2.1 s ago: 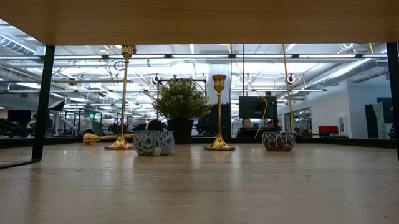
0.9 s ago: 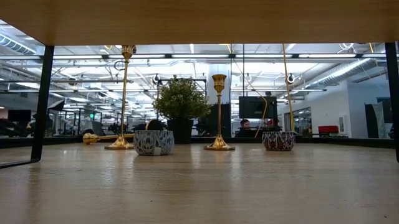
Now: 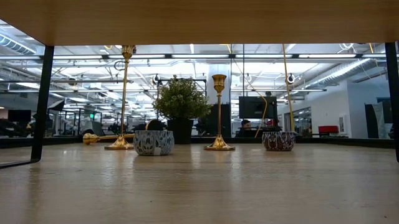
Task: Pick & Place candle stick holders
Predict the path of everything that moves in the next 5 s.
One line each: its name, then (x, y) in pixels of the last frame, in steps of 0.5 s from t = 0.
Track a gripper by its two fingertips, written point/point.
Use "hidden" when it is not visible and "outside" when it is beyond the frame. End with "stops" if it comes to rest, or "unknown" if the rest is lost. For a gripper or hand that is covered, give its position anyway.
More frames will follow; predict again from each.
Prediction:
black robot gripper: outside outside outside outside outside outside (80, 56)/(79, 58) (86, 63)/(84, 65) (94, 74)/(93, 76) (106, 83)/(102, 87) (117, 92)/(110, 98)

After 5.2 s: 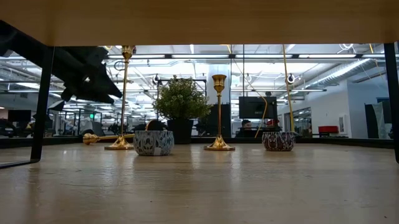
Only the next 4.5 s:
tall gold candlestick holder: (123, 97) (123, 97) (123, 97) (123, 97) (129, 67) (134, 37) (140, 6) hidden hidden hidden
black robot gripper: (122, 96)/(113, 102) (122, 96)/(115, 103) (127, 99)/(120, 107) (133, 103)/(126, 111) outside outside outside outside outside outside

